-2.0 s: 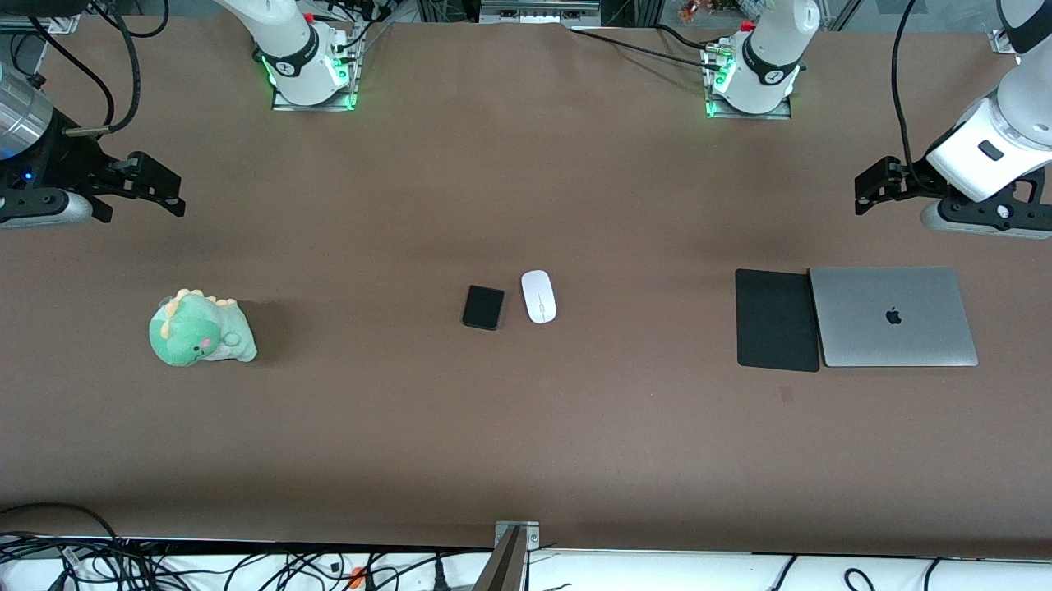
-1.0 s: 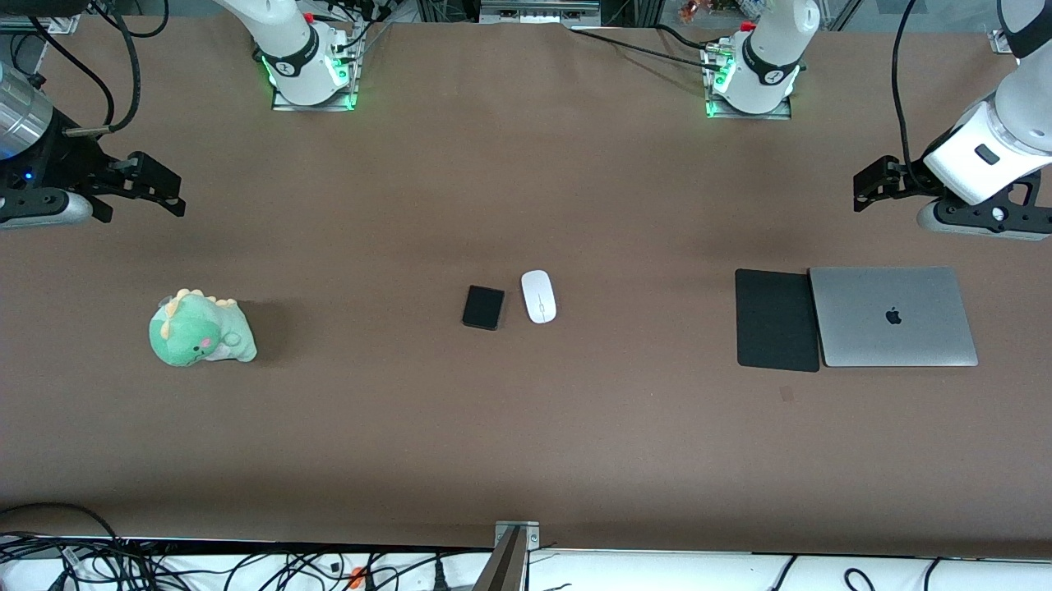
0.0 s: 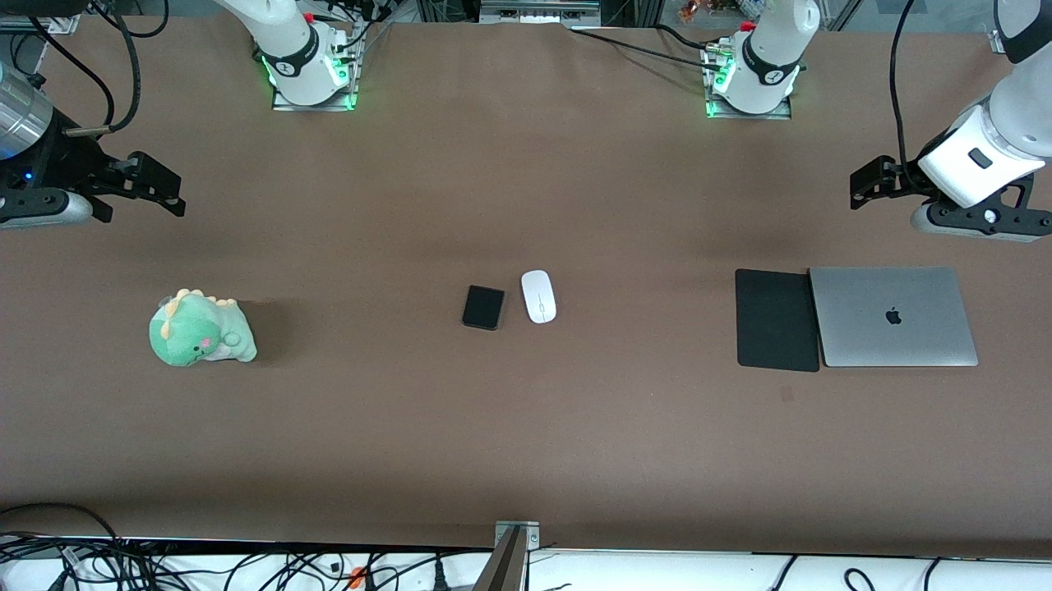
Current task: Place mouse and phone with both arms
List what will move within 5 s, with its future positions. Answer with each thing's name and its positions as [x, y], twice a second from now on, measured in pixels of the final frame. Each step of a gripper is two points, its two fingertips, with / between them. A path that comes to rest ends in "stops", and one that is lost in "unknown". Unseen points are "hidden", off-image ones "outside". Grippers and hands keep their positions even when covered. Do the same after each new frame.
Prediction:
white computer mouse: [539, 295] [539, 295] [539, 295] [539, 295] [539, 295] [539, 295] [541, 298] hidden hidden [794, 323] [779, 323]
robot's left gripper: [855, 203]/[920, 209] [832, 199]/[897, 209] [678, 232]/[733, 244] [559, 258]/[606, 268] [528, 283]/[571, 283] [518, 296]/[560, 292] [525, 298]/[552, 294] [585, 321]/[615, 316] [734, 324]/[767, 326] [776, 323]/[805, 324] [768, 321]/[806, 324]
robot's right gripper: [115, 217]/[181, 212] [115, 217]/[181, 212] [115, 217]/[181, 212] [116, 217]/[182, 211] [116, 217]/[182, 211] [123, 219]/[190, 212] [139, 230]/[204, 224] [167, 250]/[228, 244] [248, 271]/[303, 269] [390, 300]/[435, 311] [451, 299]/[492, 310]

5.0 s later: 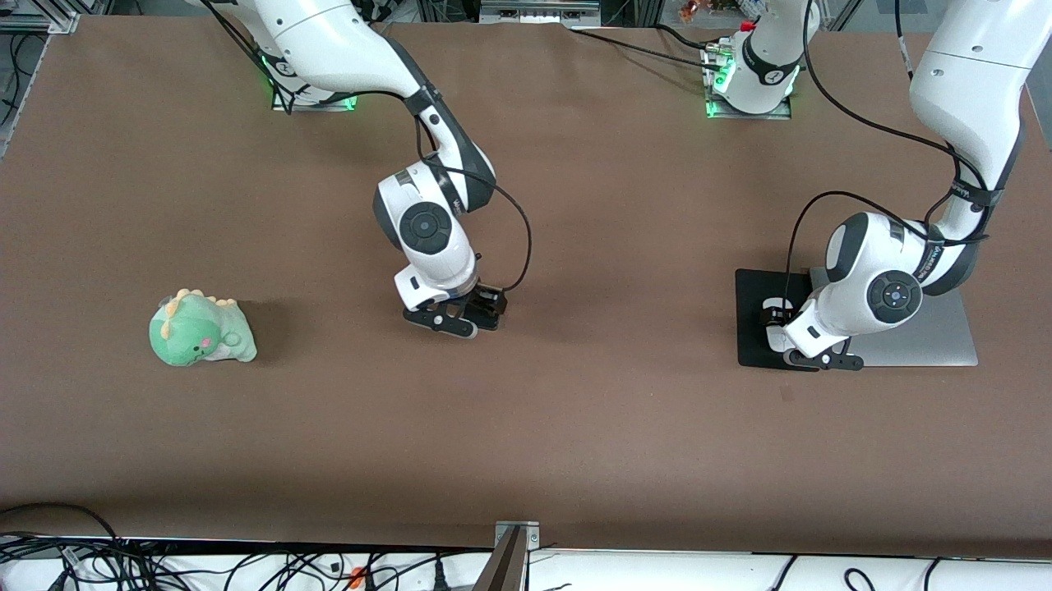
black folded phone: [483, 307] [483, 307] [483, 307] [483, 307] [483, 307] [442, 313] [381, 321] [321, 329] [301, 329] stops
robot's left gripper: [768, 321]/[805, 324] [774, 315]/[823, 321] [808, 307]/[866, 314] [879, 267]/[948, 268] [888, 242]/[956, 240] [871, 236]/[936, 235] [869, 234]/[935, 233] [871, 234]/[937, 233] [875, 223]/[942, 221] stops
robot's right gripper: [450, 299]/[491, 311] [464, 298]/[504, 307] [464, 298]/[504, 306] [463, 297]/[503, 305] [466, 298]/[503, 305] [458, 304]/[491, 309] [368, 326]/[406, 325] [291, 327]/[329, 324] [280, 323]/[316, 322] [282, 321]/[318, 320] [275, 328]/[318, 327]

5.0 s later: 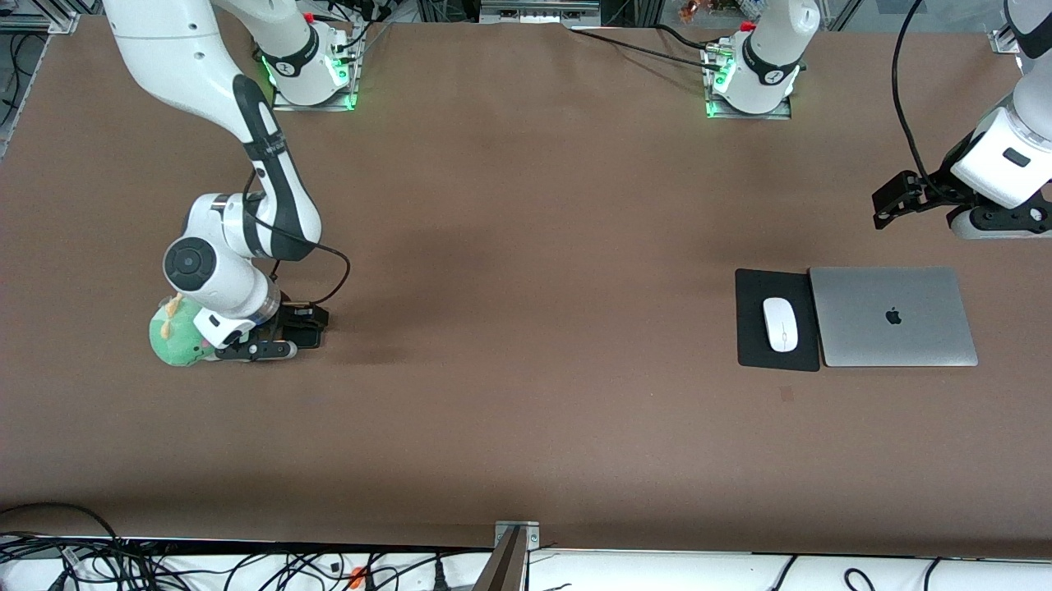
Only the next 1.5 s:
robot's right gripper: [275, 328]/[319, 326] [255, 307]/[303, 305] [190, 235]/[243, 230] [132, 210]/[193, 201]

